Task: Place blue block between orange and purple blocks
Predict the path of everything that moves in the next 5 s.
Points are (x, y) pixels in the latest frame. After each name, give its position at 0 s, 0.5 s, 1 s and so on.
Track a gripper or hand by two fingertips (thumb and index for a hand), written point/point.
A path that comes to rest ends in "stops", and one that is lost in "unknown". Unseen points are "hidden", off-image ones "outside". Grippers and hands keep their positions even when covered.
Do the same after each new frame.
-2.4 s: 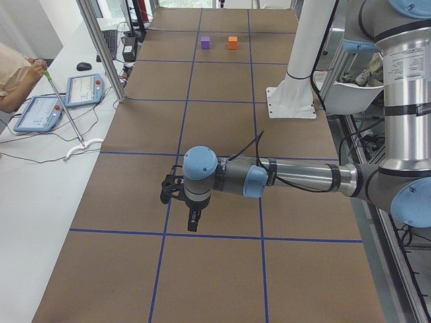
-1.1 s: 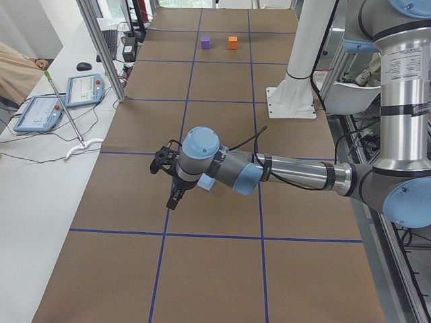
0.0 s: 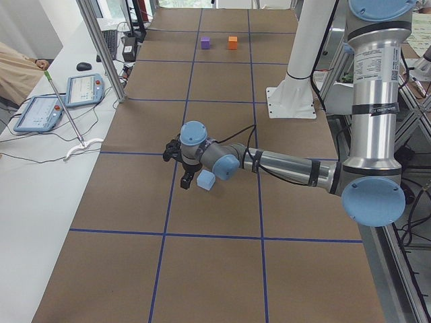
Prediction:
light blue block: (206, 180) (206, 180) (206, 178) (207, 174) (208, 170) (208, 153) (209, 127) (209, 101) stops
hand on the left: (44, 63)/(48, 67) (44, 63)/(48, 67) (44, 62)/(48, 66) (44, 61)/(48, 64) (44, 60)/(48, 63) (44, 60)/(49, 62) (45, 60)/(50, 61) stops
robot's left gripper: (188, 186)/(198, 169) (194, 182)/(206, 169) (199, 184)/(211, 171) (201, 190)/(212, 178) (205, 182)/(212, 174) (204, 150)/(208, 141) (209, 114)/(211, 107) (211, 100)/(212, 93) (210, 103)/(211, 93) (206, 91)/(208, 81) (185, 94)/(190, 82)
robot's right gripper: (212, 3)/outside (212, 3)/outside (212, 3)/outside (212, 3)/outside (212, 3)/outside (212, 3)/outside (212, 3)/outside (212, 3)/outside (212, 3)/outside (208, 3)/outside (200, 15)/(199, 12)

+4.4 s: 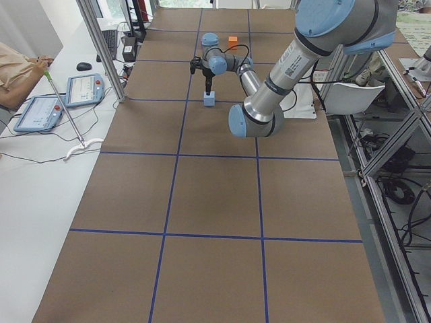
light blue block: (209, 99) (209, 99) (209, 99) (209, 99) (209, 99) (209, 99) (209, 99) (205, 93) (200, 85) (202, 71) (206, 54)
robot's left gripper: (208, 95)/(209, 85) (192, 90)/(197, 79) (171, 105)/(178, 93) (165, 137)/(172, 124) (156, 196)/(170, 179) (159, 248)/(177, 226) (164, 253)/(182, 230) (166, 252)/(183, 229) (170, 256)/(187, 232) (171, 252)/(182, 227) (165, 241)/(174, 217)
robot's right gripper: (210, 3)/outside (202, 9)/(200, 6) (198, 36)/(198, 32) (201, 61)/(201, 54) (203, 83)/(204, 74) (206, 94)/(206, 85) (208, 100)/(208, 90) (208, 101)/(207, 93) (202, 96)/(202, 90) (195, 67)/(195, 62) (198, 44)/(197, 39)

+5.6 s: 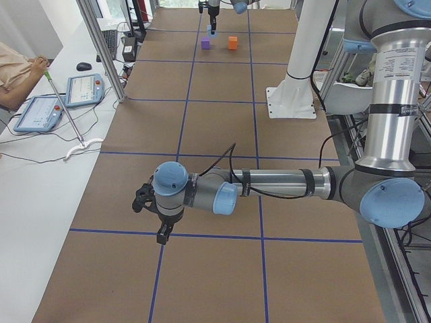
light blue block: (212, 31) (215, 36) (217, 40) (218, 42) stops
hand on the left: (42, 59)/(48, 61) (42, 59)/(48, 61) (42, 58)/(45, 58) (41, 57)/(41, 53) (40, 56)/(37, 48) (41, 55)/(45, 55) (41, 55)/(47, 58) (40, 56)/(46, 56) (41, 54)/(47, 54) (42, 52)/(49, 52) (42, 51)/(50, 50)
robot's left gripper: (165, 239)/(176, 215) (166, 239)/(177, 216) (166, 239)/(177, 216) (166, 239)/(177, 216) (166, 239)/(177, 216) (168, 241)/(179, 217) (172, 244)/(181, 220) (178, 250)/(187, 225) (179, 250)/(188, 226) (179, 250)/(189, 226) (183, 252)/(193, 229)
robot's right gripper: (212, 34)/(211, 29) (214, 37)/(215, 33) (218, 43)/(218, 39) (219, 45)/(220, 40) (218, 41)/(218, 34) (215, 20)/(214, 14) (219, 7)/(217, 1) stops

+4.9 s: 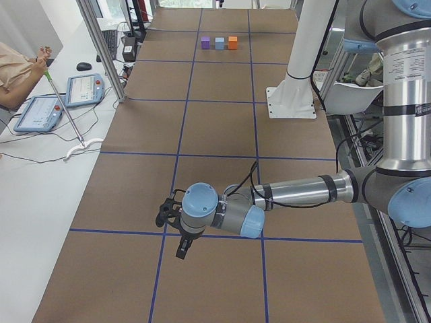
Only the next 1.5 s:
robot's left gripper: (182, 252)/(193, 228) (187, 255)/(196, 231) (193, 253)/(200, 229) (193, 251)/(201, 227)

